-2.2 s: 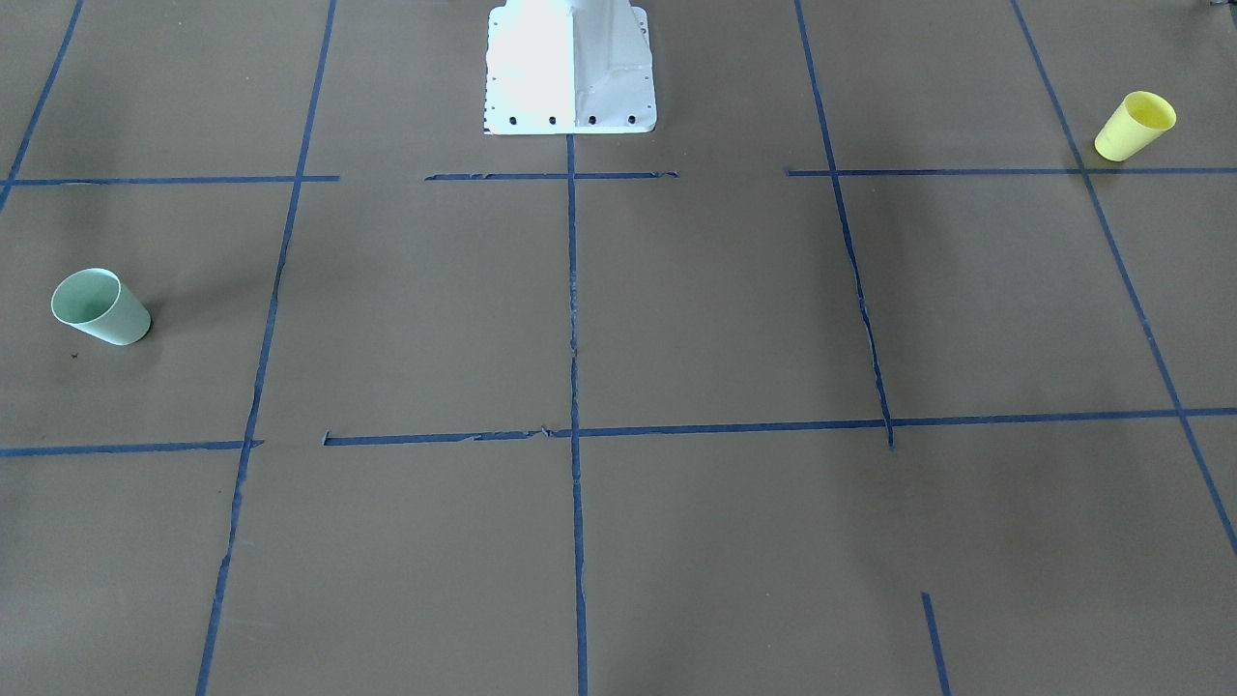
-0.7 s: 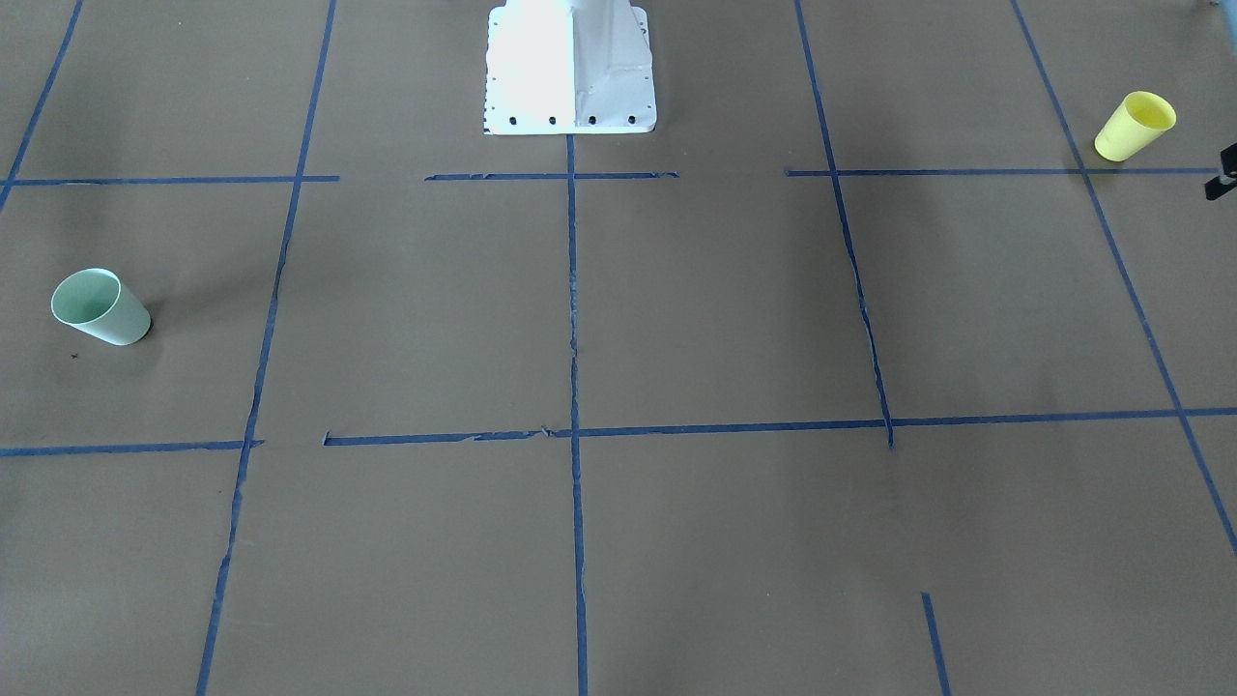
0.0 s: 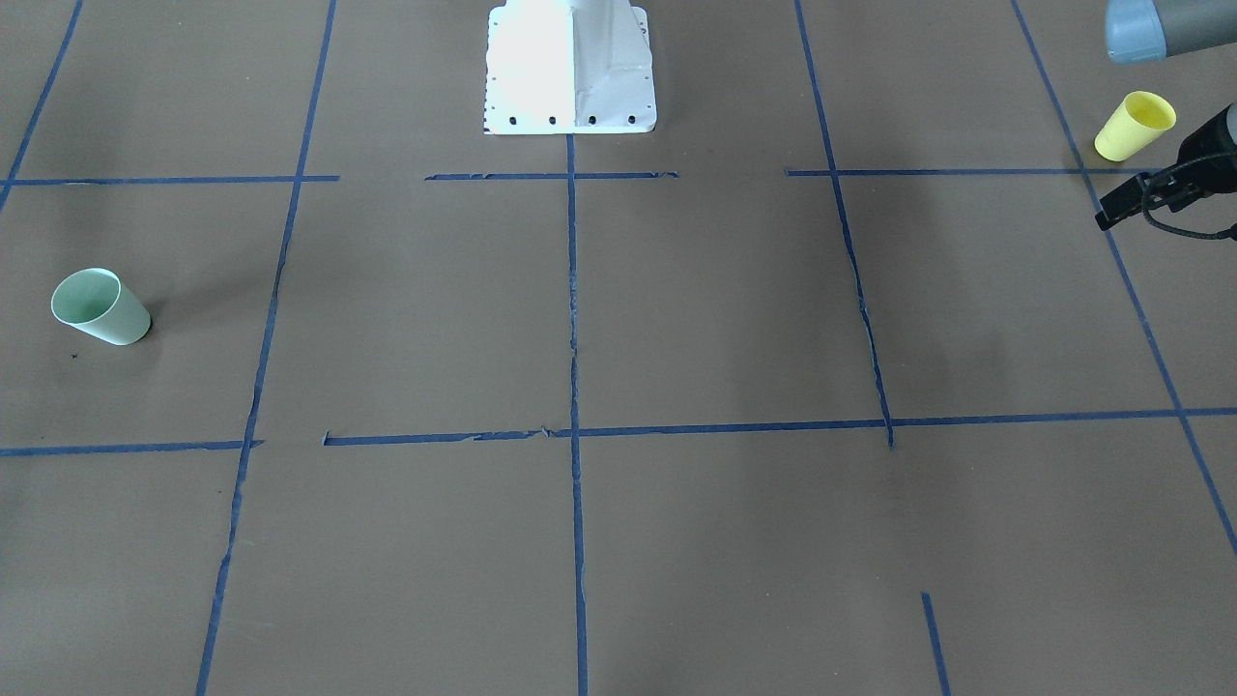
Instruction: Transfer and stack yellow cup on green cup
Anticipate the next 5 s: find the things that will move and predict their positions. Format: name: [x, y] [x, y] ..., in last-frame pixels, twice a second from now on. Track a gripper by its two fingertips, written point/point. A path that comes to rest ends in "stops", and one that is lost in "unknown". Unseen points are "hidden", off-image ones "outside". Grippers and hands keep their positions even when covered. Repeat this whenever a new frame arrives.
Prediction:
robot's left gripper: [1167, 208]/[1103, 224] [1172, 205]/[1116, 246] [1176, 183]/[1139, 238] [1159, 145]/[1152, 206] [1146, 102]/[1163, 158] [1125, 92]/[1150, 143] [1121, 95]/[1145, 145] [1113, 99]/[1134, 150] [1107, 108]/[1127, 159] [1101, 108]/[1123, 156] [1111, 102]/[1135, 151]

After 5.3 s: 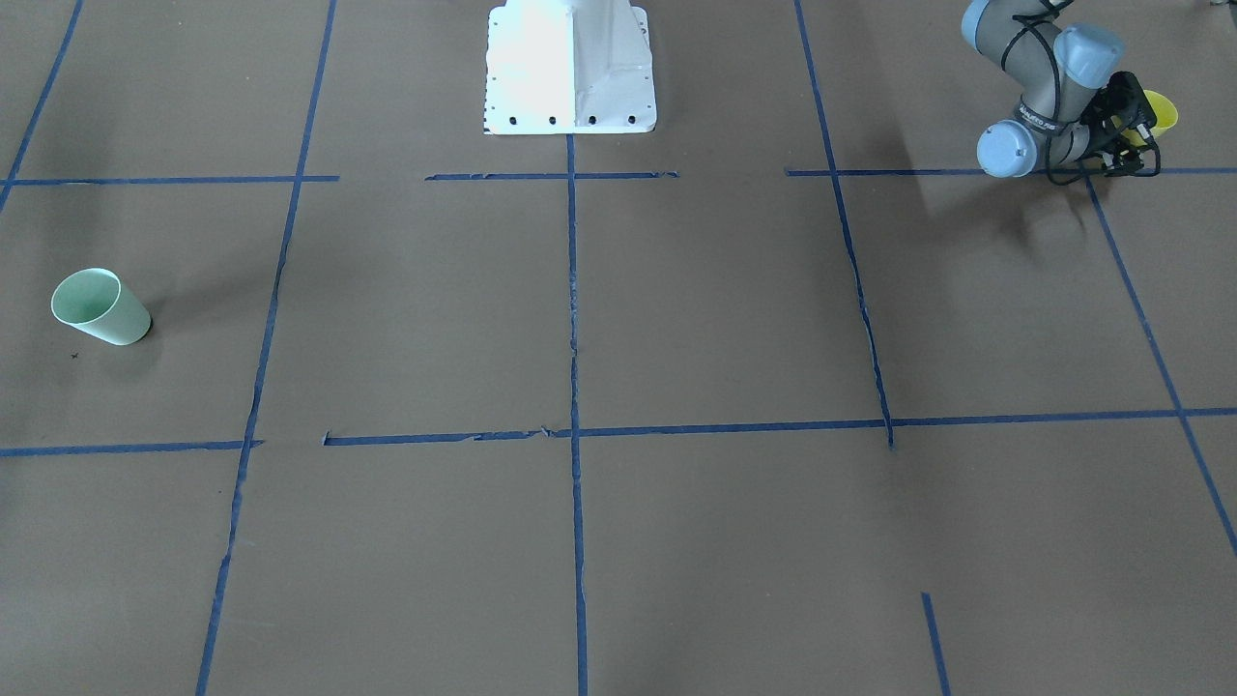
yellow cup: [1138, 124] [1143, 119] [1147, 114] [1163, 129] [1184, 154] [1196, 197] [1171, 274] [1095, 329] [931, 345] [772, 359] [699, 341]
robot's left gripper: [1118, 100]/[1142, 148] [1127, 97]/[1152, 144] [1132, 95]/[1159, 136] [1157, 88]/[1180, 122] [1206, 118]/[1220, 157] [1216, 188]/[1217, 231] [1205, 275]/[1191, 319] [1146, 347]/[1114, 383] [1017, 412]/[967, 433] [800, 387]/[741, 388] [664, 360]/[611, 343]
robot's right gripper: outside outside outside outside outside outside outside outside outside [21, 254]/outside [38, 263]/outside

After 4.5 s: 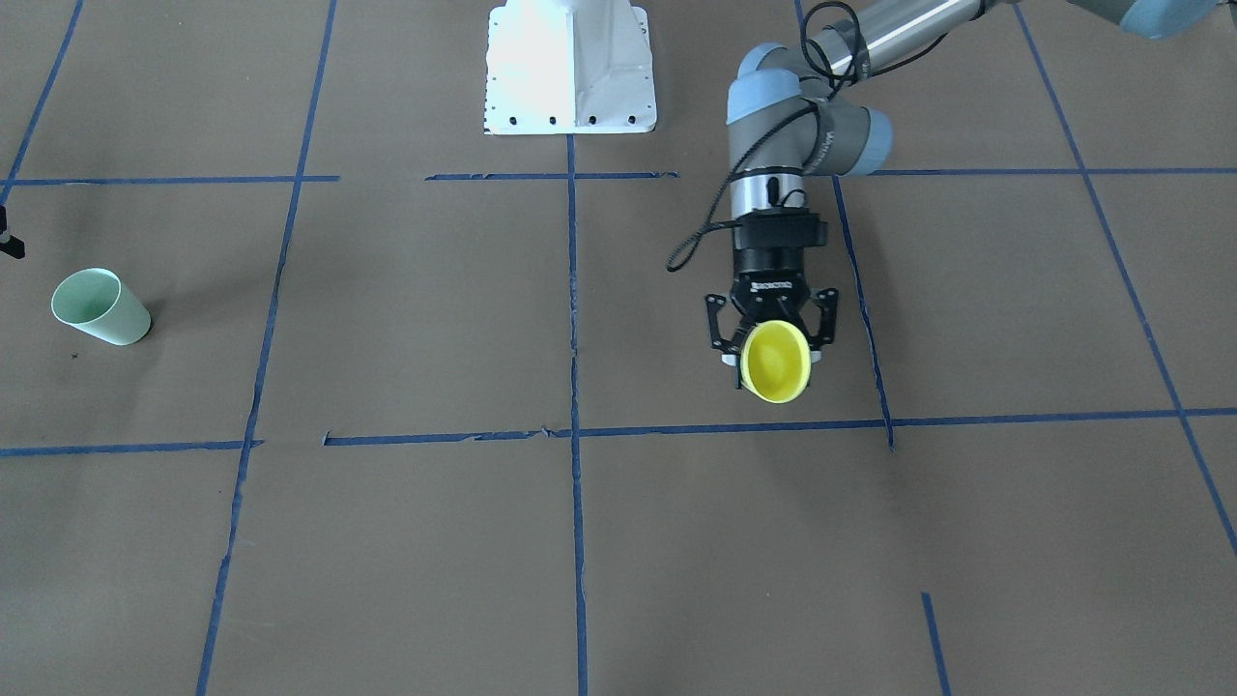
yellow cup: [775, 360] [703, 342] [631, 325] [581, 310] [574, 302] [571, 298] [567, 295] [559, 289] [549, 283] [536, 273] [521, 264]
robot's left gripper: [810, 389]/[751, 392] [668, 359]/[615, 343] [614, 358]/[565, 335] [600, 348]/[554, 323] [589, 335]/[545, 310] [586, 328]/[542, 304] [583, 328]/[540, 304] [570, 323]/[527, 298] [559, 316]/[516, 290] [549, 308]/[507, 282] [533, 296]/[493, 269]
robot's right gripper: [20, 253]/outside [37, 262]/outside [58, 268]/outside [104, 280]/[30, 314] [192, 291]/[119, 322] [270, 291]/[198, 317] [312, 284]/[242, 308] [420, 261]/[352, 275] [477, 261]/[409, 266] [500, 255]/[433, 261] [513, 260]/[445, 268]

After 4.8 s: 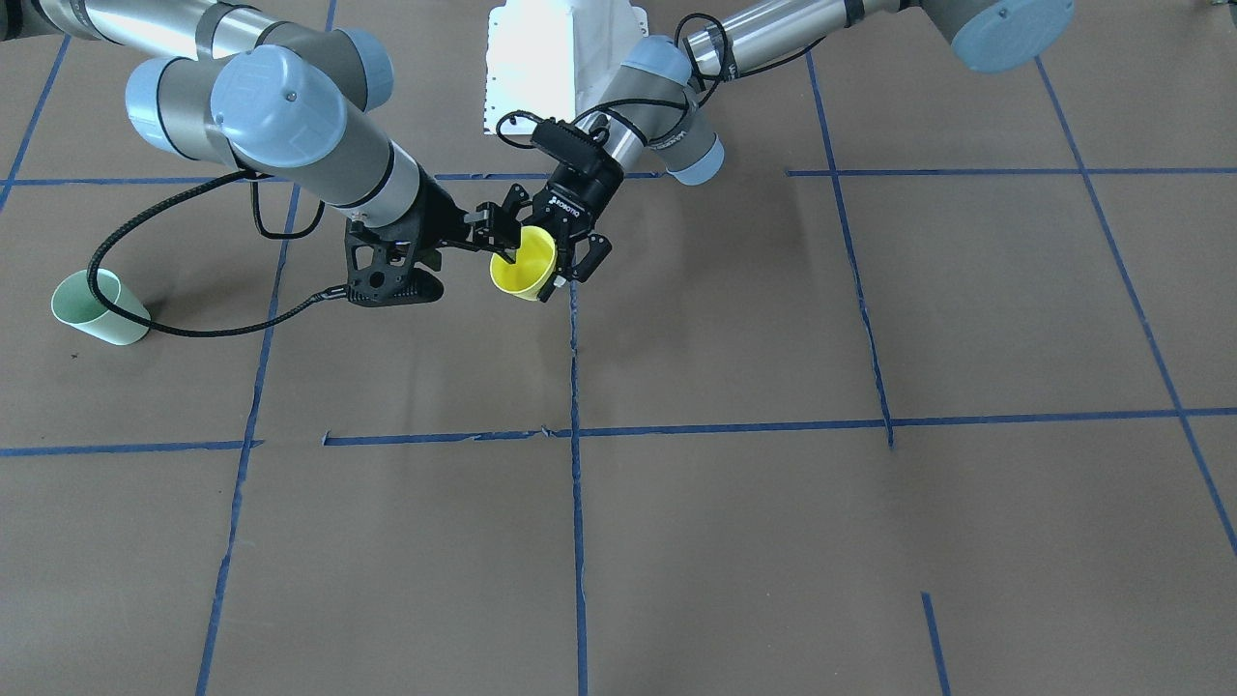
yellow cup: [524, 265] [518, 262] [512, 259] [509, 258] [511, 260] [513, 262] [492, 271] [432, 293] [371, 315] [274, 312] [161, 300]
robot's left gripper: [538, 299]/[497, 273] [526, 292]/[486, 265] [520, 290]/[480, 262] [521, 290]/[481, 263] [522, 290]/[482, 263] [530, 290]/[482, 257] [534, 288]/[481, 252] [534, 288]/[481, 252] [532, 285]/[478, 248] [533, 294]/[478, 258] [549, 331]/[490, 295]
robot's right gripper: [510, 259]/[442, 266] [521, 261]/[453, 272] [524, 262]/[460, 275] [512, 268]/[477, 275] [500, 272]/[488, 274] [494, 273]/[488, 275] [488, 275]/[485, 276] [439, 295]/[436, 295] [331, 321]/[328, 321] [198, 310]/[196, 309] [111, 292]/[108, 291]

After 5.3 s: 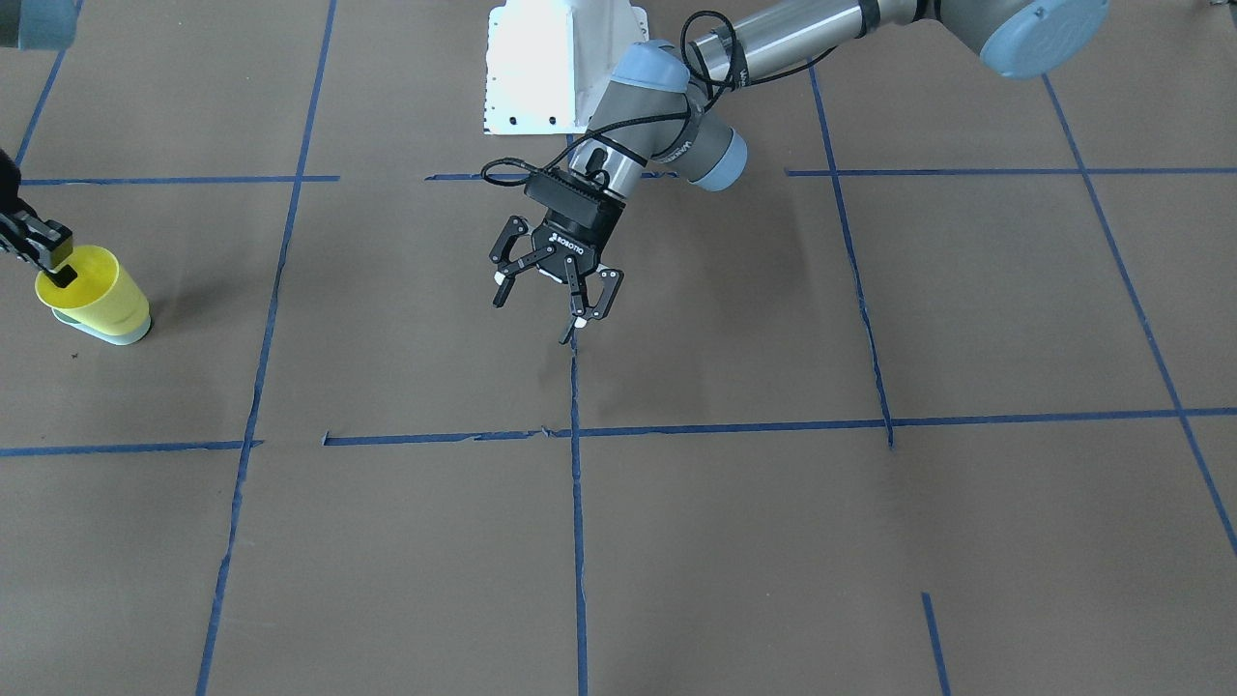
yellow cup: [93, 292] [71, 277] [61, 272] [75, 286] [89, 300] stops
robot's left gripper: [562, 343]/[502, 310] [568, 347]/[505, 315] [567, 346]/[504, 312] [567, 344]/[503, 310] [573, 346]/[510, 313] [606, 372]/[541, 340] [730, 432]/[663, 412] [908, 476]/[835, 459] [1112, 479]/[1030, 462] [1233, 450]/[1143, 433] outside/[1222, 358]
robot's right gripper: [61, 282]/[58, 281] [19, 267]/[16, 266] [34, 260]/[31, 259] [34, 262]/[31, 261] [36, 268]/[22, 263] [45, 272]/outside outside outside outside outside outside

